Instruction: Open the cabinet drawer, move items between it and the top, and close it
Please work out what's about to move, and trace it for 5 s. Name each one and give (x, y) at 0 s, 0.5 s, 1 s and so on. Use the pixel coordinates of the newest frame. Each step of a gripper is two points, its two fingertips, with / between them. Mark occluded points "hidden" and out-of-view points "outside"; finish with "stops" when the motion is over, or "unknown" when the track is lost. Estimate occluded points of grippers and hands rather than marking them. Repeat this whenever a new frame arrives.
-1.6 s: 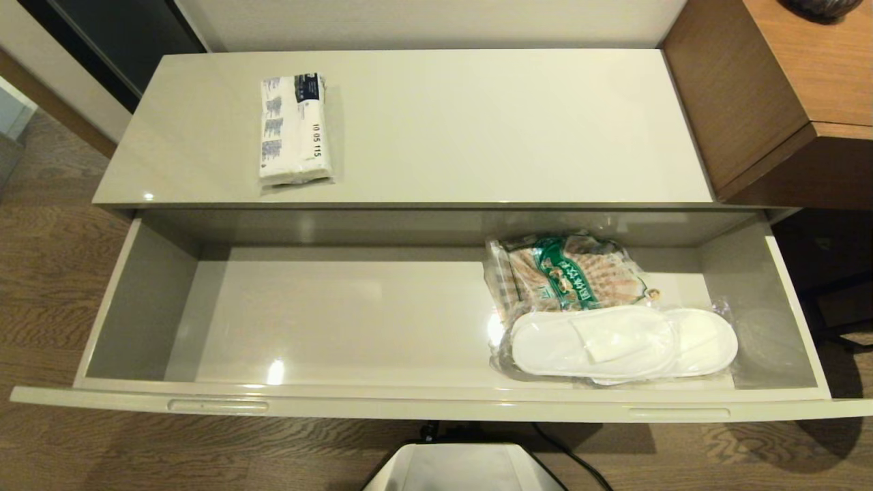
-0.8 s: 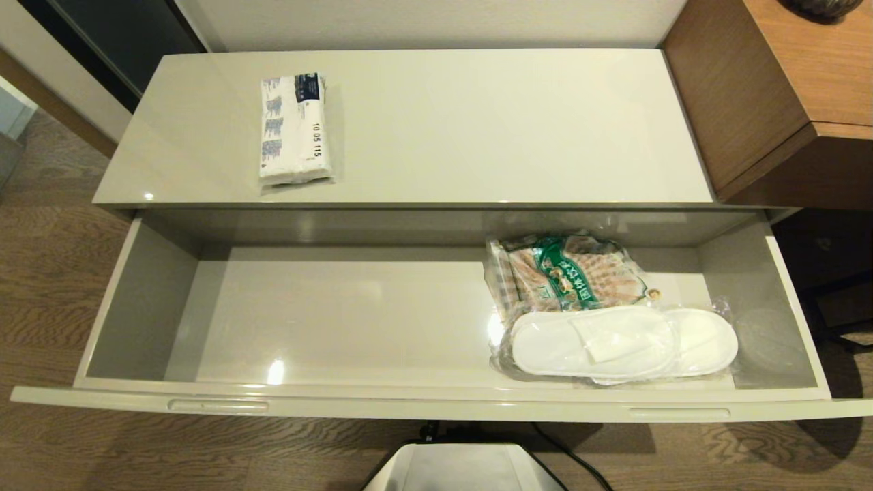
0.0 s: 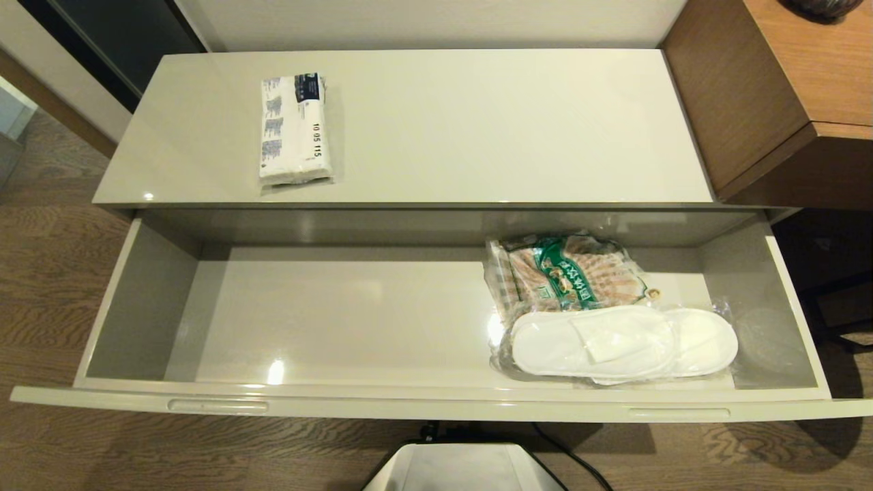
white tissue pack: (295, 130) (295, 130) (295, 130) (295, 130) (288, 124) (286, 116) (291, 110) (291, 104) (275, 142) (238, 242) (236, 344)
robot's left gripper: outside outside (111, 254)/(114, 253) (278, 164)/(298, 158) (258, 159)/(305, 149) (253, 161)/(311, 155) (256, 158)/(316, 159) (275, 159)/(304, 159) (263, 167)/(280, 167) (184, 286)/(205, 286) (178, 393)/(198, 393)

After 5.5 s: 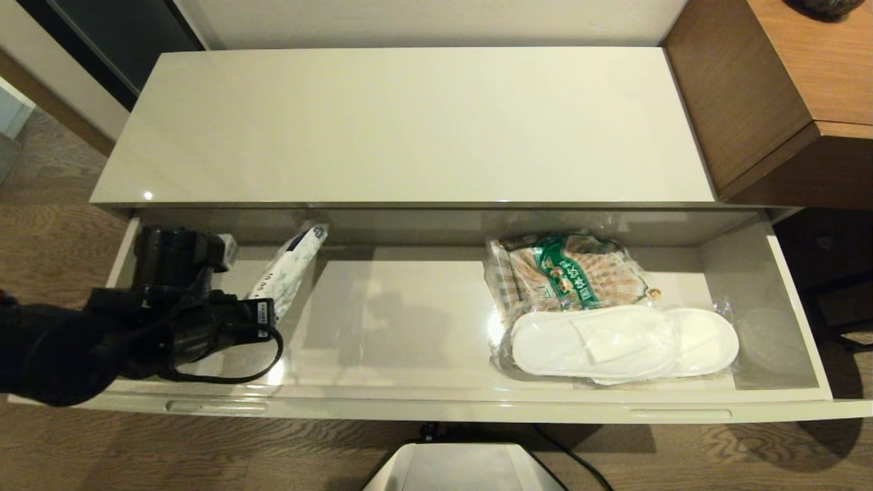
white tissue pack: (281, 282) (295, 301) (303, 312) (303, 312) (303, 312) (303, 312) (310, 264) hidden hidden hidden hidden
glossy cream cabinet drawer: (447, 316) (447, 316) (447, 316) (447, 316) (447, 316) (447, 316) (450, 281) (450, 254) (450, 248) stops
robot's left gripper: (248, 319)/(264, 318) (239, 340)/(285, 335) (200, 324)/(269, 318) (148, 362)/(181, 361) outside (227, 438)/(230, 438) (262, 350)/(264, 349) (272, 286)/(275, 285) (239, 341)/(242, 340) (78, 430)/(83, 429) outside

